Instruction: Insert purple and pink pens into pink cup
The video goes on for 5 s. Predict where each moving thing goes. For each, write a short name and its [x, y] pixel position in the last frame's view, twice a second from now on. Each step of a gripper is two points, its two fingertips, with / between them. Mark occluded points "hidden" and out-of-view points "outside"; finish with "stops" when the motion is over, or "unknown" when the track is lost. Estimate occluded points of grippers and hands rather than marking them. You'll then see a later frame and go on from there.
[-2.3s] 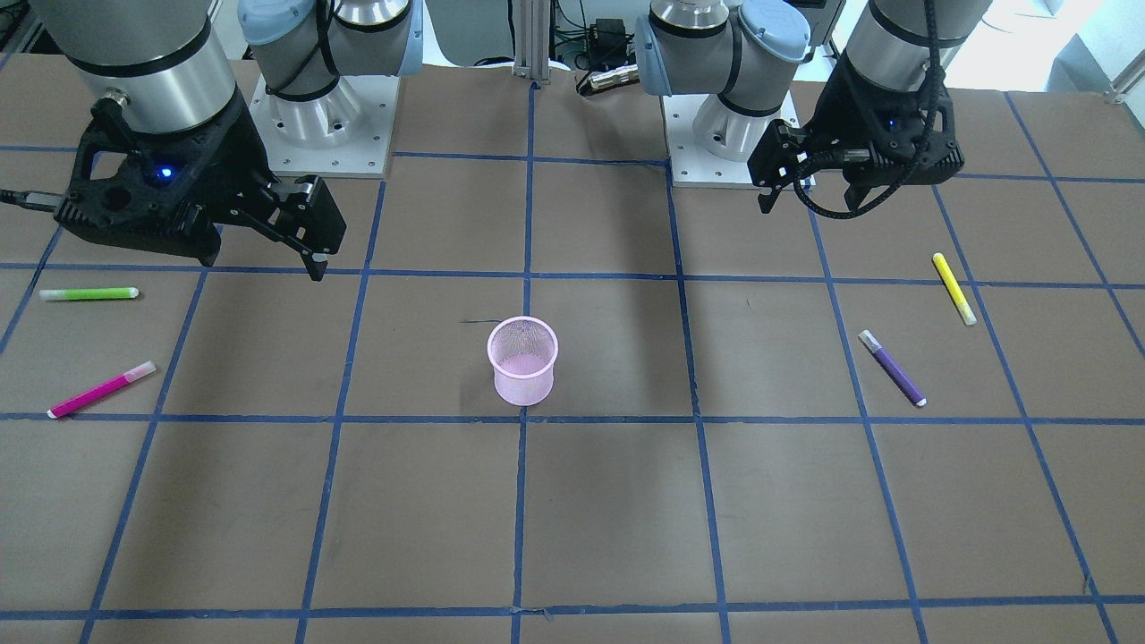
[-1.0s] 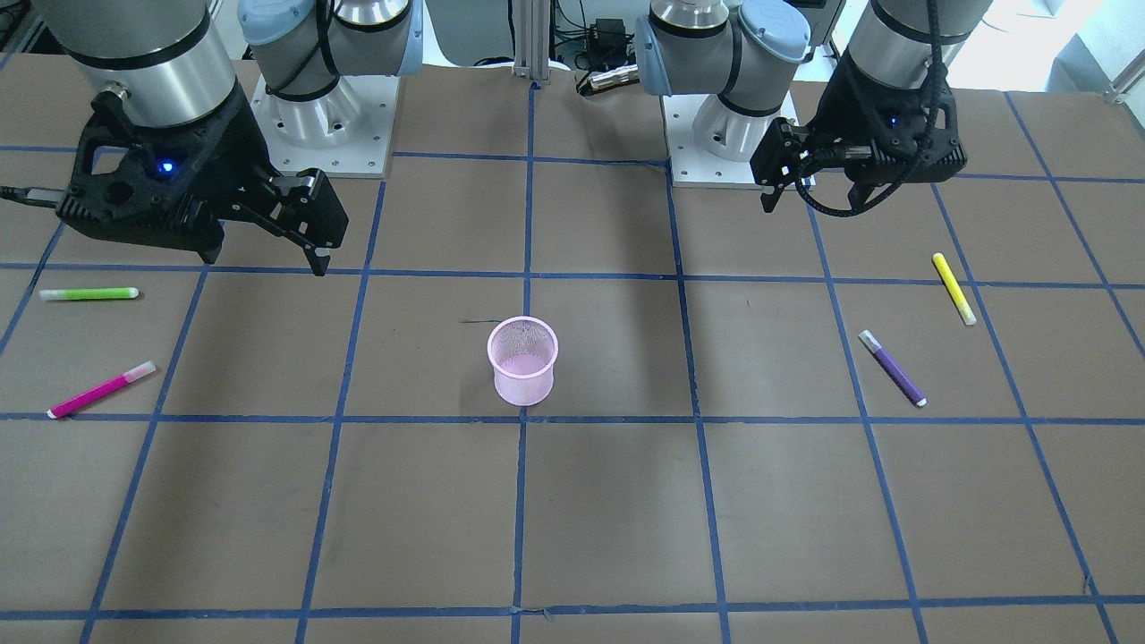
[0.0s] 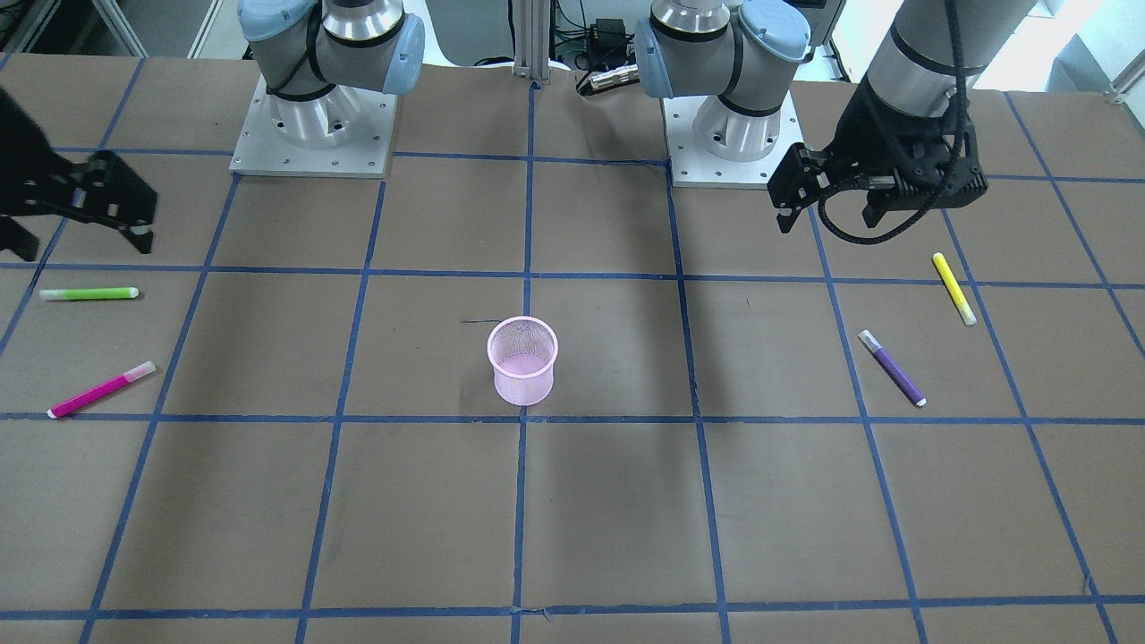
pink pen: [102, 390] [102, 390] [102, 390] [102, 390] [102, 390] [103, 391] [103, 391] [104, 392] [111, 390] [198, 368] [308, 349]
purple pen: [893, 368] [893, 368] [893, 368] [893, 368] [893, 368] [893, 368] [893, 368] [893, 368] [898, 371] [922, 384] [913, 397]
robot's left gripper: [863, 224]/[785, 229] [930, 270]/[862, 286] [971, 303]/[917, 327] [970, 348]/[923, 375] [957, 366]/[913, 393] [947, 376]/[908, 402] [934, 382]/[900, 405] [920, 388]/[901, 400] [917, 396]/[909, 401] [948, 409]/[940, 414] [968, 429]/[957, 434]
robot's right gripper: [148, 246]/[42, 251] outside outside outside outside [56, 375]/[64, 427] [74, 380]/[81, 422] [81, 396]/[83, 409] [70, 398]/[70, 410] [153, 368]/[152, 382] [298, 334]/[298, 349]

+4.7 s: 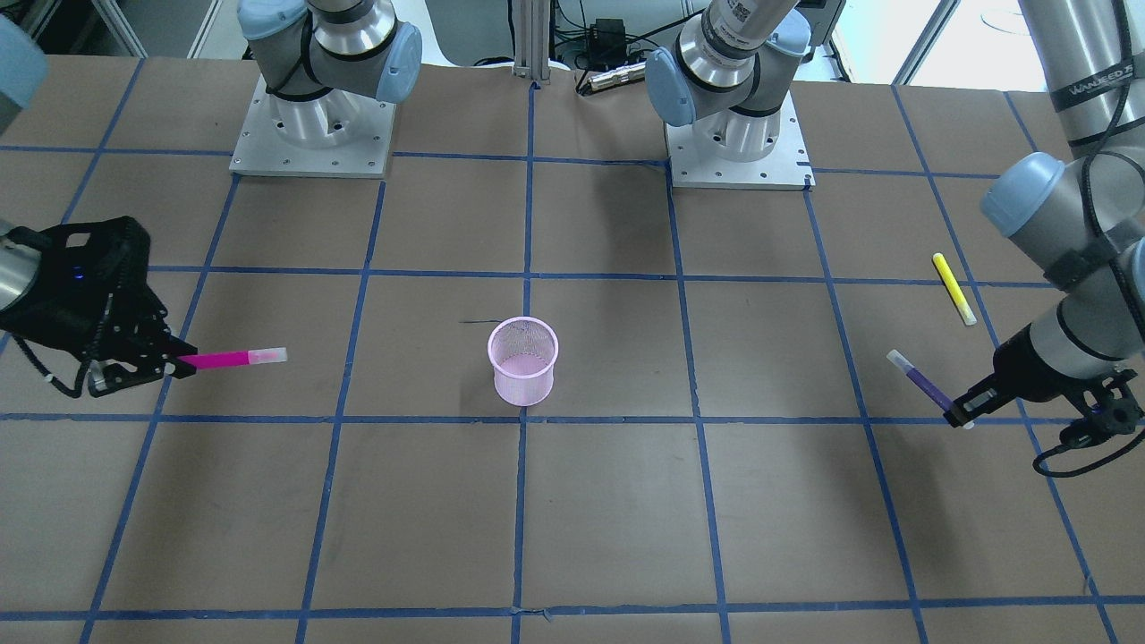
pink pen: [231, 360] [343, 344] [455, 329] [490, 328] [514, 350] [524, 362] stops
purple pen: [930, 388] [905, 400] [880, 413] [829, 406] [785, 397] [740, 392] [684, 385] [610, 367] [556, 356] [543, 362] [534, 365]
robot's left gripper: [957, 416]/[948, 421] [960, 433]/[949, 438] [916, 446]/[903, 451] [859, 434]/[847, 440] [812, 422]/[800, 428] [789, 416]/[777, 423] [707, 410]/[694, 417] [614, 378]/[602, 385] [584, 376]/[572, 383] [562, 369]/[550, 377] [578, 346]/[521, 379]
robot's right gripper: [195, 356]/[194, 370] [344, 328]/[343, 343] [442, 312]/[441, 325] [476, 311]/[475, 323] [477, 312]/[476, 333] [447, 296]/[435, 357] [373, 277]/[332, 344] [316, 230]/[244, 291] [327, 226]/[235, 262] [334, 228]/[241, 239] [326, 228]/[236, 225]

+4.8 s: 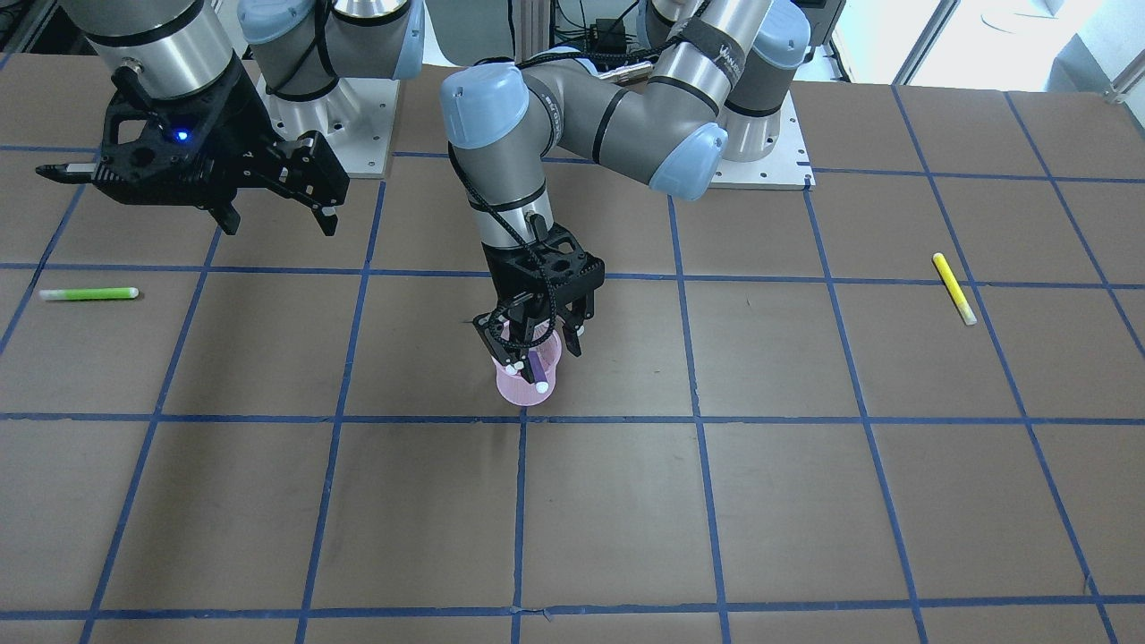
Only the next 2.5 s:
robot's left gripper: [571, 357]/[532, 379] [580, 340]/[518, 373] [656, 347]/[583, 370] [795, 299]/[714, 308] [825, 246]/[744, 247] [831, 238]/[751, 239]

